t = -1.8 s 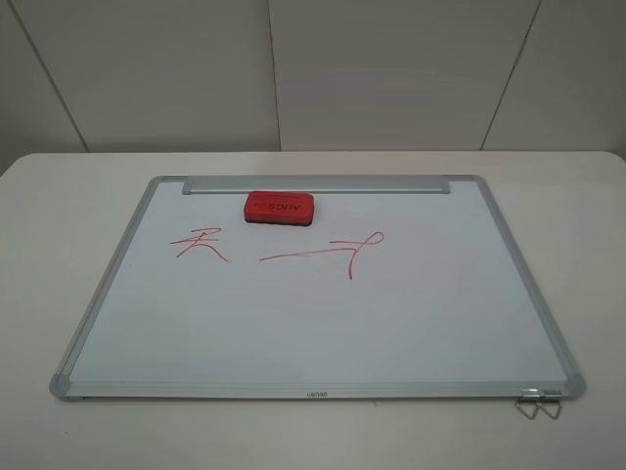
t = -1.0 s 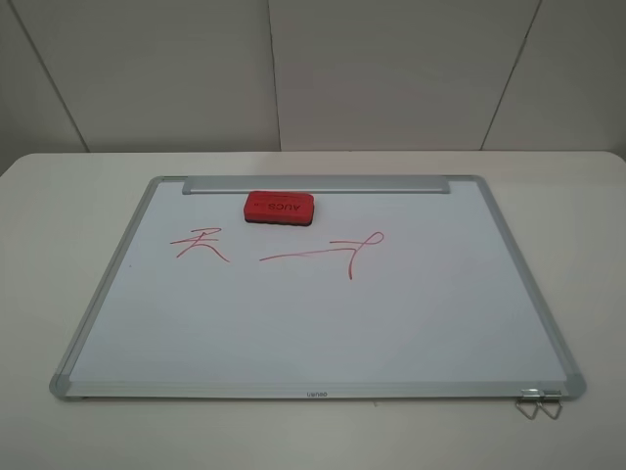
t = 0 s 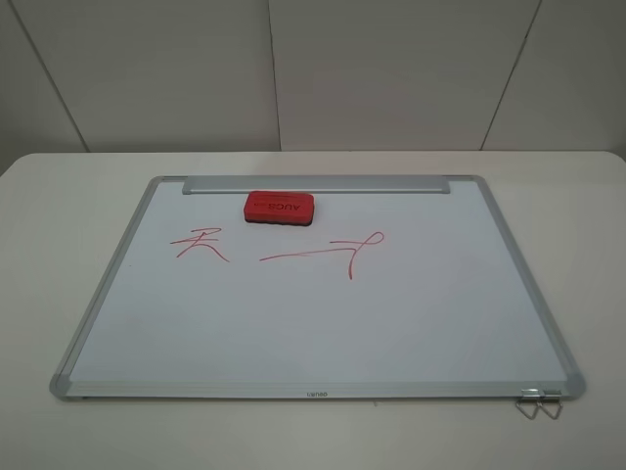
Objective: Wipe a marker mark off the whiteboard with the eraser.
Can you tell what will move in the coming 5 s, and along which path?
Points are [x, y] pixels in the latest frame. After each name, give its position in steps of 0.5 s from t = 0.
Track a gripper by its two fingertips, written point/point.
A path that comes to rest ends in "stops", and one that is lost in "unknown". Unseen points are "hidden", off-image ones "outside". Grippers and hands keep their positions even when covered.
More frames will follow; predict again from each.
black robot gripper: outside [111, 164]/[109, 169] [175, 169]/[174, 174] [233, 178]/[234, 184] [255, 187]/[256, 199] [270, 186]/[271, 208] [272, 188]/[273, 213] [273, 189]/[274, 218] [274, 192]/[275, 226] stops

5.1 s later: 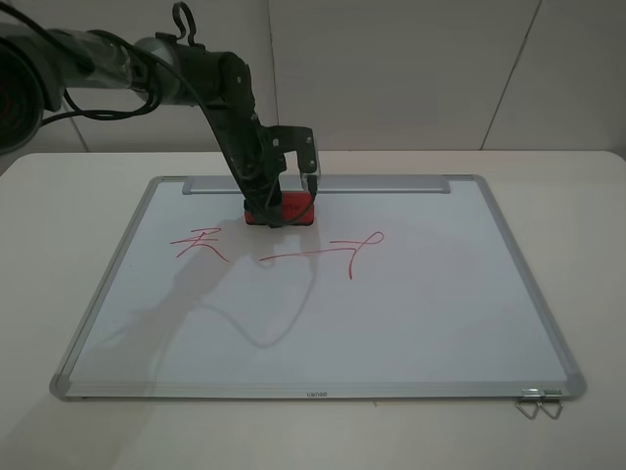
red whiteboard eraser: [280, 209] [262, 193] [245, 177] [228, 161] [199, 178] [176, 196] [178, 216] [179, 235] [213, 241] [249, 246] [195, 243]
black robot gripper: [275, 197]/[276, 226] [253, 184]/[265, 208] [230, 171]/[255, 190] [208, 158]/[244, 172] [180, 175]/[216, 187] [157, 193]/[194, 204] [160, 212]/[196, 223] [162, 230]/[197, 242] [197, 235]/[230, 250] [233, 239]/[264, 258] [178, 238]/[213, 253]

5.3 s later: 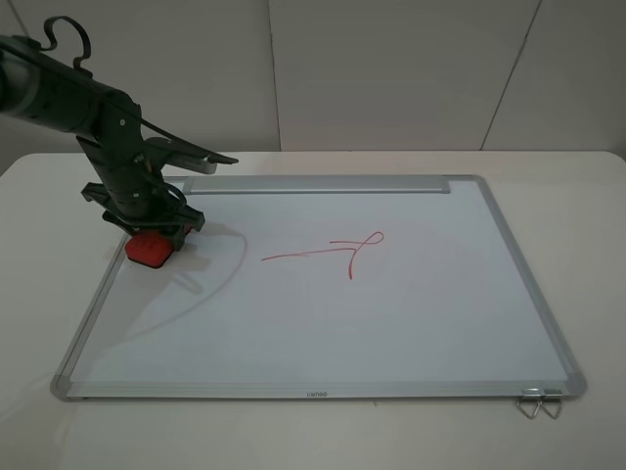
red whiteboard eraser: [158, 242] [216, 244] [230, 241] [176, 233] [177, 224] [235, 221] [199, 249] [160, 268] [129, 258] [116, 310] [118, 315]
black robot gripper: [141, 237]/[179, 249] [200, 238]/[235, 254] [214, 235]/[248, 253] [158, 229]/[195, 240] [160, 220]/[195, 233] [218, 215]/[252, 232] [181, 244]/[220, 257] [139, 264]/[184, 274] [103, 258]/[156, 264] [92, 309]/[146, 313] [89, 315]/[147, 319]

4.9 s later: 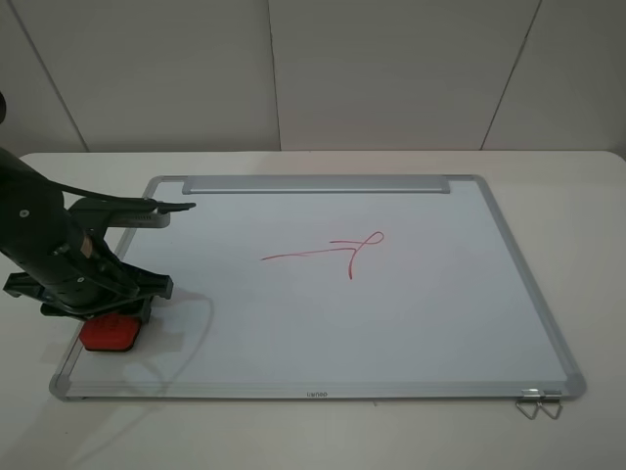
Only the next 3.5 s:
black robot gripper: [91, 314]/[145, 319] [70, 289]/[141, 291] [53, 253]/[124, 253] outside outside outside outside outside

